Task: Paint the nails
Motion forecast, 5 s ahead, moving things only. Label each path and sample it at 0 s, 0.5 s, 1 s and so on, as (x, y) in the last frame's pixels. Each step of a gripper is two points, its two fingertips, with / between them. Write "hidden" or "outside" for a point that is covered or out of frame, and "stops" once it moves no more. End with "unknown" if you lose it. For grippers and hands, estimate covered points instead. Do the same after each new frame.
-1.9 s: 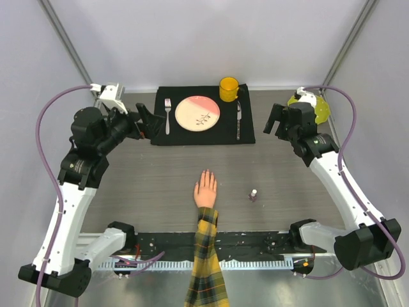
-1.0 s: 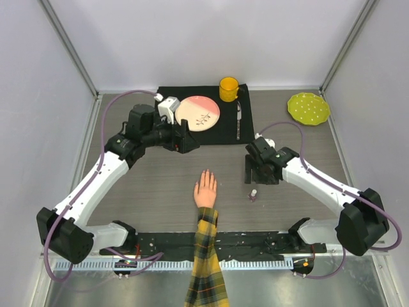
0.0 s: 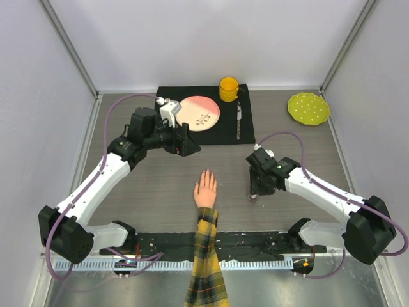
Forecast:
purple nail polish bottle: (252, 198) (235, 191) (224, 191) (216, 188) (209, 171) (203, 154) (200, 150) (200, 157) (199, 163) (193, 155) (190, 149)
white nail polish cap with brush: (254, 193) (239, 188) (229, 187) (221, 184) (213, 165) (205, 147) (204, 143) (203, 150) (200, 156) (195, 148) (194, 140)
robot's left gripper: (186, 142)/(200, 148) (191, 146)/(203, 152) (209, 176)/(214, 189) (216, 182)/(218, 194) (217, 185)/(217, 189) (202, 152)/(206, 155) (201, 150)/(205, 152) (200, 152)/(204, 155) (202, 170)/(204, 175) (197, 153)/(200, 157) (193, 149)/(196, 152)
robot's right gripper: (252, 193)/(260, 193) (251, 191)/(253, 191) (224, 186)/(226, 184) (222, 184)/(223, 183) (219, 178)/(222, 175) (209, 140)/(221, 139) (202, 139)/(207, 139) (197, 142)/(199, 142) (195, 161)/(195, 159) (191, 144)/(204, 138) (191, 143)/(198, 141)

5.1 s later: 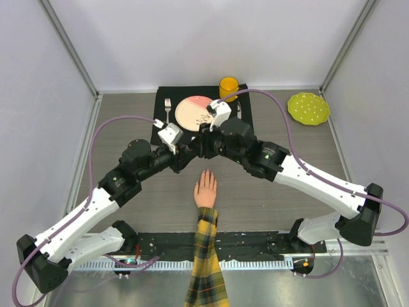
purple nail polish bottle: (190, 148) (197, 163) (193, 157) (189, 150) (188, 152) (194, 168) (197, 169) (194, 160) (191, 153) stops
white nail polish cap with brush: (194, 139) (199, 155) (196, 149) (193, 143) (192, 145) (197, 160) (199, 161) (196, 151) (194, 145) stops
robot's left gripper: (193, 149)/(196, 153) (200, 165)/(202, 169) (202, 170)/(203, 175) (191, 151)/(194, 155) (189, 153)/(193, 156) (199, 169)/(201, 173) (201, 174)/(202, 179) (197, 160)/(200, 164) (194, 153)/(197, 157) stops
robot's right gripper: (191, 143)/(196, 141) (195, 158)/(196, 156) (195, 166)/(197, 159) (192, 148)/(204, 143) (190, 144)/(193, 143) (195, 160)/(196, 159) (196, 166)/(197, 164) (190, 154)/(200, 146) (192, 150)/(204, 144) (191, 148)/(199, 144) (190, 145)/(197, 142)

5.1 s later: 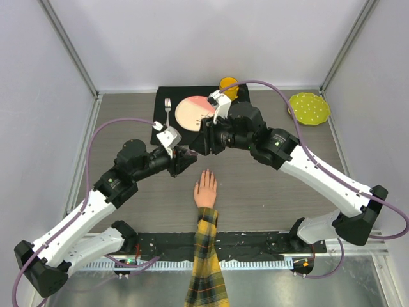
purple nail polish bottle: (191, 153) (191, 155) (191, 157) (191, 159) (191, 159) (194, 164) stops
white nail polish cap with brush: (194, 146) (193, 148) (193, 150) (194, 152) (194, 152) (198, 155) (199, 155) stops
robot's left gripper: (194, 153)/(197, 158) (194, 155)/(197, 159) (194, 157)/(197, 162) (194, 159)/(197, 163) (194, 159)/(197, 164) (197, 164)/(199, 169) stops
robot's right gripper: (190, 146)/(197, 143) (189, 148)/(194, 145) (189, 152)/(195, 148) (191, 153)/(194, 151) (192, 153)/(195, 151) (197, 154)/(199, 151) (198, 153)/(200, 151) stops

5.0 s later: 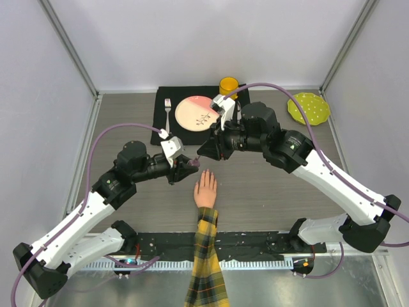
purple nail polish bottle: (194, 163) (193, 162) (184, 149) (201, 133) (195, 115) (196, 98) (200, 92) stops
white nail polish cap with brush: (201, 152) (201, 151) (227, 146) (222, 165) (224, 163) (222, 165) (222, 170) (219, 171) stops
robot's left gripper: (196, 163)/(198, 168) (195, 163)/(198, 168) (185, 148)/(189, 151) (200, 134)/(204, 137) (195, 116)/(200, 118) (194, 101)/(199, 102) (201, 95)/(205, 96) (197, 96)/(202, 97) stops
robot's right gripper: (199, 150)/(201, 148) (200, 149)/(202, 146) (225, 144)/(228, 143) (221, 164)/(223, 163) (222, 160)/(225, 160) (221, 164)/(223, 163) (219, 167)/(221, 167) (217, 169)/(219, 169) stops

